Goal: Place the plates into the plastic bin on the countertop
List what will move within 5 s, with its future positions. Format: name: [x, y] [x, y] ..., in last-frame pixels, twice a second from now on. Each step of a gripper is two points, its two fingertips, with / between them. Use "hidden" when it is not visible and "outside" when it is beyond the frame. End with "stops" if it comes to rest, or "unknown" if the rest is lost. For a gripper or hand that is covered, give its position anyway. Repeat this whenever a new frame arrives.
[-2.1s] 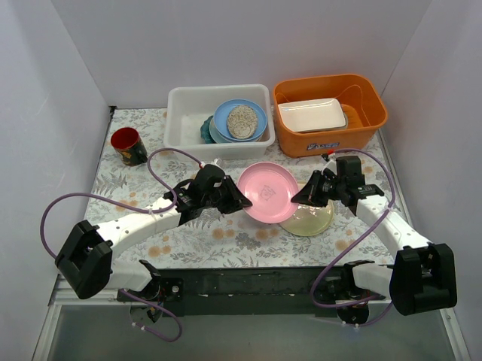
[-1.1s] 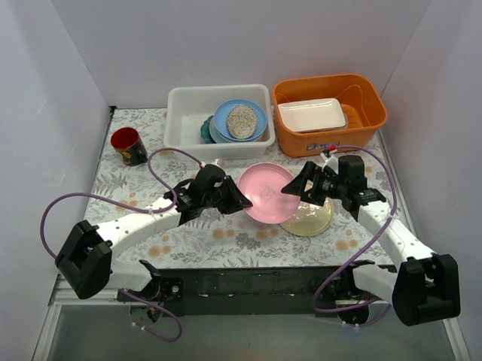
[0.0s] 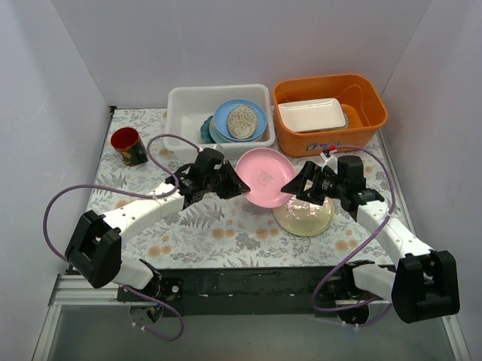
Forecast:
pink plate: [266, 178] [253, 138] [244, 110] [243, 112] stops
robot's left gripper: [247, 190]/[249, 188] [235, 150]/[237, 149] [229, 123]/[231, 122] [227, 122]/[229, 120] [216, 129]/[234, 114] [209, 119]/[227, 103] [213, 145]/[232, 131] [241, 189]/[261, 178] [255, 208]/[274, 197] [258, 212]/[278, 201] [263, 214]/[282, 203]
robot's right gripper: [282, 189]/[296, 196] [282, 189]/[296, 196] [282, 190]/[296, 197] [283, 192]/[298, 198] [284, 192]/[299, 199] [284, 193]/[299, 199] [290, 191]/[305, 198] [302, 189]/[317, 198] [314, 192]/[329, 202] [321, 198]/[337, 209] [320, 204]/[336, 216]

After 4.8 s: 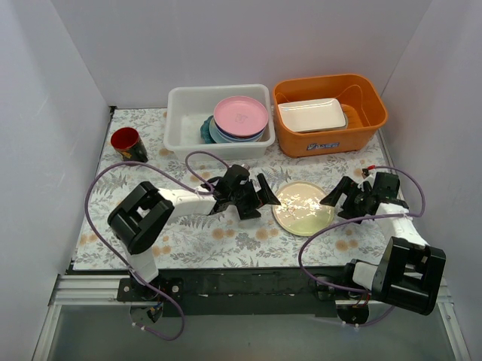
cream and green plate: [303, 208] [303, 208] [301, 208] [302, 206] [303, 205] [303, 204] [301, 204] [290, 203] [265, 193] [255, 176] [244, 155]
robot's left gripper: [261, 214]/[280, 203] [266, 214]/[284, 202] [272, 211]/[289, 200] [275, 210]/[288, 200] [280, 211]/[286, 206] [281, 210]/[283, 209] [281, 210]/[283, 208] [269, 207]/[271, 206] [244, 199]/[246, 197] [233, 180]/[235, 179] [223, 162]/[225, 160]
robot's right gripper: [322, 202]/[338, 213] [319, 204]/[334, 215] [317, 202]/[330, 212] [318, 201]/[331, 210] [318, 201]/[331, 209] [318, 200]/[331, 209] [318, 200]/[331, 209] [313, 204]/[325, 213] [312, 203]/[324, 213] [300, 205]/[312, 214] [281, 207]/[294, 214]

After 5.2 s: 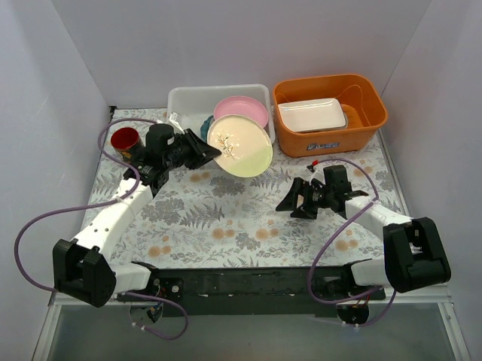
cream and green plate: [240, 146] [235, 136] [237, 121] [240, 114] [242, 111] [240, 111] [237, 112] stops
robot's left gripper: [218, 153]/[220, 151] [213, 145]/[215, 142] [216, 129]/[217, 126] [221, 121]/[222, 119] [223, 118]/[224, 116] [223, 118]/[224, 116] [215, 121]/[226, 104] [201, 113]/[217, 95] [184, 121]/[204, 106] [169, 179]/[190, 166] [167, 202]/[188, 188]
robot's right gripper: [277, 208]/[290, 214] [274, 208]/[288, 214] [274, 210]/[288, 216] [272, 209]/[286, 215] [271, 207]/[284, 214] [271, 207]/[284, 214] [270, 207]/[284, 214] [271, 207]/[284, 214] [272, 202]/[286, 206] [287, 208]/[304, 209] [295, 214]/[315, 216]

